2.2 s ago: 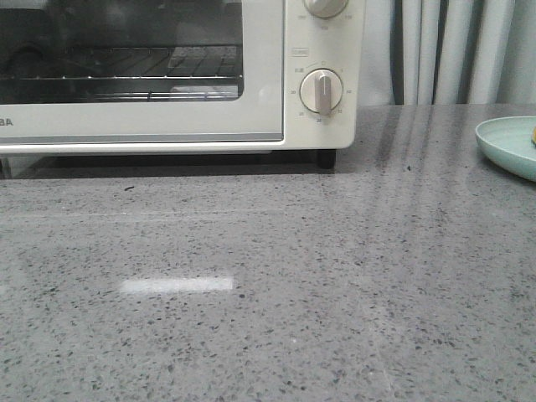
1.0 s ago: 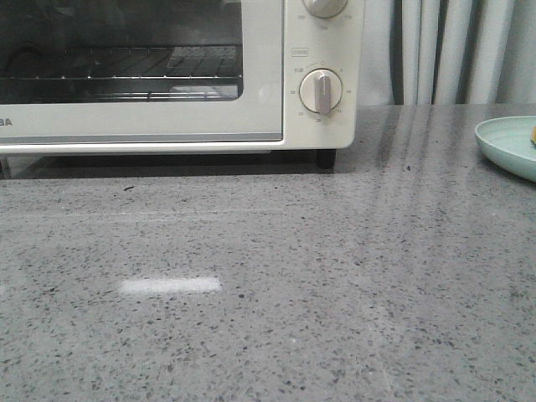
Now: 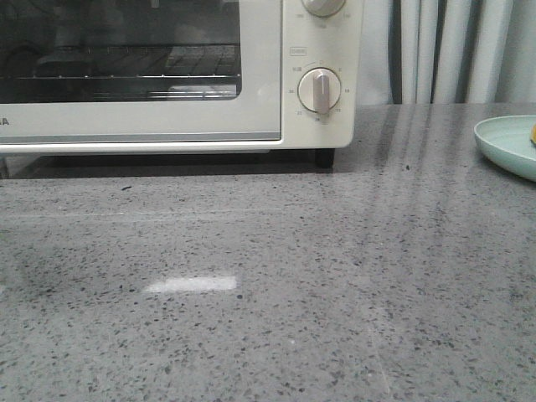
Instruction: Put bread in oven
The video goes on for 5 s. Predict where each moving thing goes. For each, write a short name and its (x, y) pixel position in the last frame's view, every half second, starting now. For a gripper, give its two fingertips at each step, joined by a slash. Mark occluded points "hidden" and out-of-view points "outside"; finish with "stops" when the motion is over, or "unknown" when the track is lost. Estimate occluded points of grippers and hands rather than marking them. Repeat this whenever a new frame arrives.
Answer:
oven door with glass window: (141, 70) (140, 71) (140, 72) (140, 91) (142, 136) (144, 180) (144, 189) stops

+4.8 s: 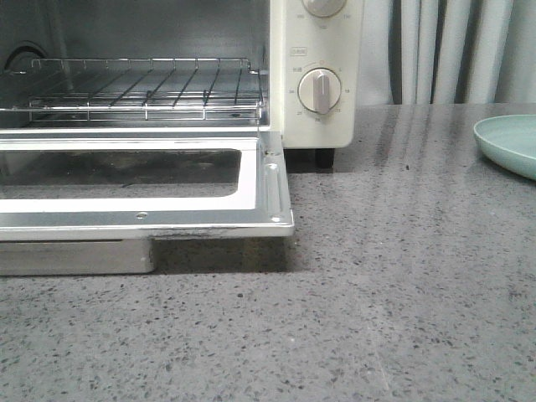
golden croissant bread: hidden hidden (111, 56) (112, 60) (115, 61) (116, 63) stops
black robot gripper: outside outside (137, 72)/(151, 52) (134, 75)/(150, 55) (102, 68)/(167, 47) outside outside outside outside outside outside

